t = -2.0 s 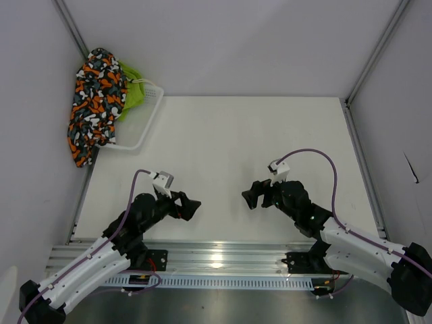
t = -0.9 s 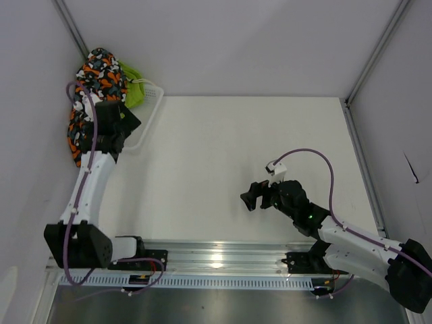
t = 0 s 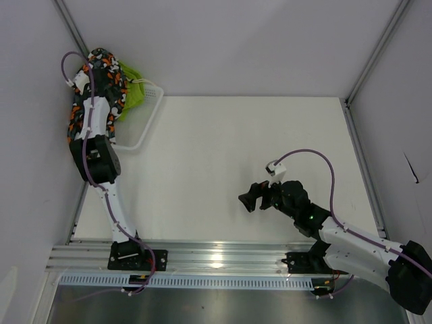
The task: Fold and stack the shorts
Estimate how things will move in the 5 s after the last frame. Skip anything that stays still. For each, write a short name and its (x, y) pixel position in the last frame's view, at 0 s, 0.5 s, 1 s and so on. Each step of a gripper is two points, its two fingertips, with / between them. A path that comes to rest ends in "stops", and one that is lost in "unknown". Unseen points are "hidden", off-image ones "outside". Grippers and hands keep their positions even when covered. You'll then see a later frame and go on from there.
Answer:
orange camouflage shorts: (95, 103) (95, 103) (95, 103) (95, 103) (95, 103) (96, 103) (97, 103) (102, 105) (129, 107) (152, 103) (206, 162)
robot's left gripper: (100, 117)/(113, 101) (100, 95)/(100, 95) (96, 55)/(96, 55) (89, 79)/(103, 61) (85, 101)/(99, 84) (83, 110)/(98, 97) (90, 107)/(90, 107) (90, 77)/(90, 77) (108, 52)/(108, 52) (118, 36)/(118, 36) (206, 101)/(206, 100)
robot's right gripper: (239, 196)/(257, 188) (240, 195)/(258, 187) (240, 195)/(257, 187) (240, 195)/(257, 187) (240, 195)/(256, 188) (239, 198)/(255, 191) (239, 197)/(255, 191) (239, 197)/(255, 190) (240, 197)/(255, 190) (252, 187)/(270, 182) (266, 182)/(285, 181)

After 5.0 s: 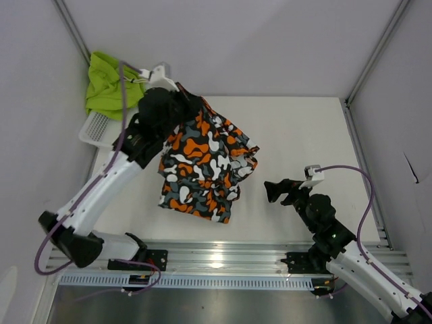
orange camouflage shorts: (206, 162) (223, 153) (223, 153) (223, 153) (223, 153) (224, 153) (226, 154) (234, 157) (242, 159) (252, 155) (262, 151)
robot's left gripper: (203, 99)/(203, 99) (187, 109)/(212, 103) (151, 152)/(175, 144) (152, 160)/(174, 153) (153, 166)/(175, 158) (154, 166)/(175, 158) (157, 169)/(177, 160) (170, 166)/(186, 154) (181, 169)/(196, 158) (186, 169)/(203, 160) (190, 166)/(209, 166)
robot's right gripper: (265, 182)/(285, 180) (258, 188)/(278, 185) (239, 189)/(253, 186) (230, 192)/(243, 188) (236, 187)/(246, 183) (240, 191)/(245, 188) (245, 190)/(245, 190) (266, 189)/(266, 189) (278, 177)/(278, 177) (278, 117)/(278, 117) (279, 102)/(279, 102)

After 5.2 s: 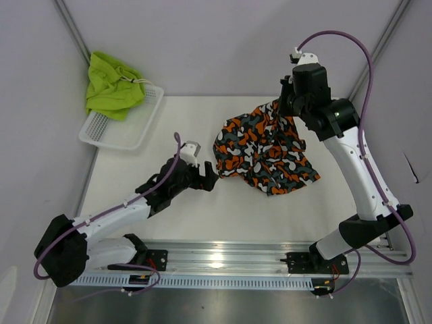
orange camouflage shorts: (265, 149) (265, 149) (265, 149) (266, 150) (268, 154) (270, 157) (269, 158) (268, 157) (267, 157) (267, 157) (259, 159)
robot's left gripper: (197, 170)/(217, 176) (220, 165)/(238, 180) (241, 165)/(249, 175) (233, 170)/(233, 170) (243, 185)/(243, 185) (226, 184)/(237, 195) (223, 192)/(236, 205) (226, 196)/(239, 208) (227, 191)/(240, 200) (229, 193)/(229, 193) (205, 174)/(205, 174)
robot's right gripper: (280, 103)/(280, 103) (280, 103)/(280, 103) (282, 102)/(282, 102) (286, 104)/(286, 104) (299, 106)/(299, 106) (303, 107)/(303, 107) (300, 107)/(300, 107) (297, 107)/(297, 107) (298, 106)/(298, 106) (300, 105)/(300, 105) (303, 118)/(303, 118)

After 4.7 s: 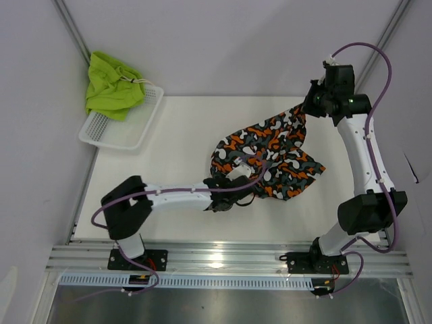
orange camouflage shorts: (267, 157) (251, 161) (222, 141) (182, 164) (131, 187) (144, 191) (162, 182) (170, 177) stops
robot's left gripper: (220, 191)/(220, 191) (181, 147)/(181, 147) (156, 102)/(156, 102) (112, 110)/(112, 110) (92, 127)/(92, 127) (137, 120)/(137, 120) (144, 117)/(144, 117) (148, 114)/(148, 114) (145, 113)/(145, 113) stops
robot's right gripper: (301, 109)/(301, 109) (309, 116)/(309, 116) (318, 102)/(318, 102) (369, 119)/(369, 119) (350, 163)/(350, 163) (291, 179)/(296, 173) (273, 185)/(283, 176) (230, 224)/(243, 203) (204, 250)/(220, 228) (198, 249)/(214, 232) (201, 249)/(209, 241)

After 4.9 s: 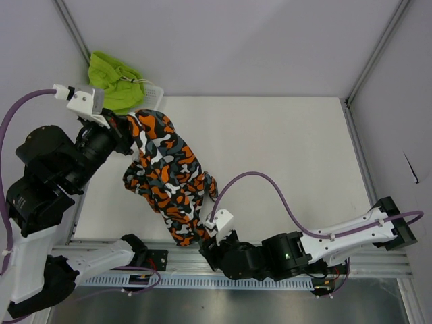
orange camouflage shorts: (168, 177) (179, 171) (186, 160) (193, 148) (211, 156) (219, 128) (217, 148) (221, 181) (225, 187) (229, 185) (232, 182)
robot's left gripper: (142, 114)/(142, 114) (141, 111)/(141, 111) (159, 90)/(159, 90) (95, 109)/(95, 109) (155, 89)/(155, 89) (165, 91)/(165, 91) (121, 116)/(121, 116) (153, 86)/(153, 86) (184, 139)/(184, 139) (196, 115)/(211, 113) (175, 130)/(194, 127)
robot's right gripper: (200, 250)/(210, 239) (224, 222)/(224, 222) (272, 135)/(272, 135) (300, 133)/(300, 133) (287, 92)/(287, 92) (288, 86)/(288, 86) (323, 121)/(323, 121) (316, 81)/(316, 81) (289, 147)/(289, 147) (299, 137)/(299, 137) (308, 119)/(322, 132)

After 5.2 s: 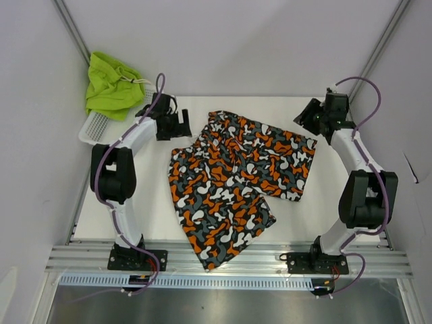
orange camouflage shorts: (233, 181) (233, 181) (233, 181) (233, 183) (234, 184) (233, 187) (232, 190) (232, 190) (231, 190) (229, 189) (227, 188)
robot's left gripper: (171, 139)/(191, 136) (169, 155)/(182, 152) (175, 155)/(175, 155) (173, 157)/(173, 157) (175, 159)/(175, 159) (170, 169)/(170, 169) (166, 174)/(166, 174) (166, 174)/(166, 174) (164, 174)/(164, 174) (160, 174)/(160, 174) (159, 174)/(159, 174)
robot's right gripper: (296, 121)/(304, 126) (258, 132)/(258, 132) (228, 117)/(228, 117) (211, 118)/(211, 118) (218, 123)/(218, 123) (219, 124)/(219, 124) (218, 123)/(218, 124) (223, 109)/(230, 116) (218, 148)/(232, 145) (228, 229)/(241, 218) (229, 276)/(238, 260)

